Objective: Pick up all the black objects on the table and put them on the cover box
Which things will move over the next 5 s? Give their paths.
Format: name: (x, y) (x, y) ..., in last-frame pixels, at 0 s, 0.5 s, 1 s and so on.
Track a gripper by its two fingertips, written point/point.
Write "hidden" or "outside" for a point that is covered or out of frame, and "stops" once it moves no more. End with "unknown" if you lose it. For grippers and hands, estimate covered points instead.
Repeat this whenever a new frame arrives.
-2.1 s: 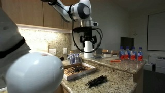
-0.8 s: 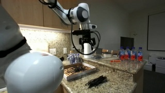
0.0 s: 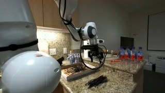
gripper: (100, 63)/(93, 62) (104, 72)/(96, 70) (102, 78)/(95, 74) (101, 81)/(95, 76) (100, 82)/(94, 77) (101, 82)/(95, 77) (102, 81)/(96, 77) (101, 83)/(95, 78) (100, 82)/(94, 78) (101, 83)/(95, 79) (100, 82)/(97, 80)

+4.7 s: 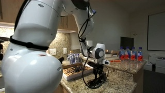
bundle of black zip ties: (96, 82) (96, 81) (97, 79) (97, 75) (98, 70) (88, 61) (75, 61) (71, 62) (70, 64) (73, 69) (73, 69)
gripper: (101, 83)/(96, 80) (100, 81)/(98, 80) (99, 81)/(99, 80) (99, 80)/(99, 79) (100, 73)/(100, 72) (91, 63)/(90, 63) (77, 62)/(76, 61) (68, 63)/(67, 63) (72, 63)/(71, 63) (76, 61)/(72, 61) (88, 61)/(82, 61)

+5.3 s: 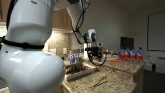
gripper: (100, 62)/(93, 61) (109, 72)/(100, 70) (105, 78)/(97, 74) (102, 81)/(95, 76) (102, 79)/(95, 75) (104, 81)/(97, 76) (105, 84)/(98, 80) (104, 83)/(101, 82) (103, 83)/(103, 83) (103, 82)/(102, 82) (101, 72)/(100, 71)

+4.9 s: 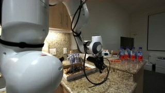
black zip tie: (98, 84) (98, 84) (98, 84) (98, 84) (98, 84) (97, 83) (97, 81) (96, 76) (89, 68) (75, 65) (69, 66)
gripper: (101, 73)/(101, 73) (101, 73)/(98, 71) (99, 81)/(93, 77) (95, 85)/(89, 79) (95, 86)/(90, 81) (94, 84)/(92, 83) (95, 84)/(95, 83) (95, 78)/(94, 78) (90, 68)/(90, 68) (70, 66)/(70, 66) (60, 68)/(59, 67)

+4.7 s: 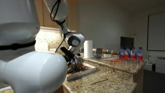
black zip tie: (70, 65) (68, 67) (70, 70) stops
gripper: (62, 67)/(61, 67) (64, 67)/(62, 66) (79, 67)/(74, 64) (91, 69)/(84, 66) (99, 74)/(92, 70) (103, 80)/(96, 74) (102, 83)/(95, 78) (99, 84)/(96, 82) (98, 83)/(98, 83) (97, 79)/(96, 78) (95, 68)/(94, 67)

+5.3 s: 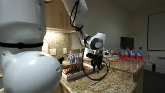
gripper: (98, 73)/(94, 71) (100, 80)/(93, 76) (97, 83)/(94, 81) (98, 83)/(94, 81) (98, 83)/(95, 81) (97, 83)/(96, 82) (96, 83)/(96, 82) (96, 82)/(96, 81) (97, 80)/(96, 77) (102, 78)/(98, 74) (106, 78)/(98, 74)

